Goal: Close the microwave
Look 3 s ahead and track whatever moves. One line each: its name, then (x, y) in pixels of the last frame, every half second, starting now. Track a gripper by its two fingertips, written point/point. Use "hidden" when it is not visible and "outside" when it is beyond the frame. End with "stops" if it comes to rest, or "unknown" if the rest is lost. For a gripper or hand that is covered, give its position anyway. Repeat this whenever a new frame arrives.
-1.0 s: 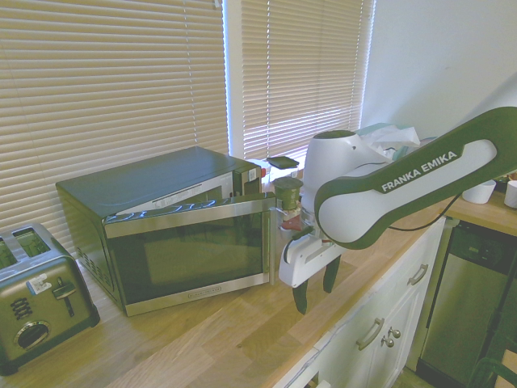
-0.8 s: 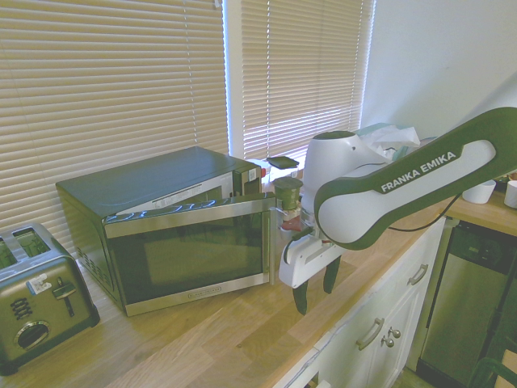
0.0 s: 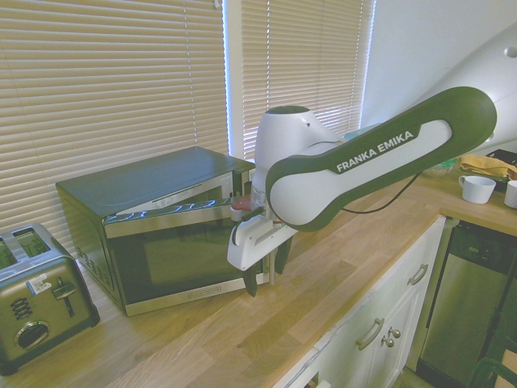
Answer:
microwave door: (195, 253) (195, 252) (187, 243) (179, 237) stops
gripper: (276, 268)/(252, 287) (248, 233)/(220, 250) (224, 210)/(193, 218) (223, 202)/(194, 210) (238, 201)/(209, 208) (283, 228)/(257, 237) (325, 263)/(302, 277)

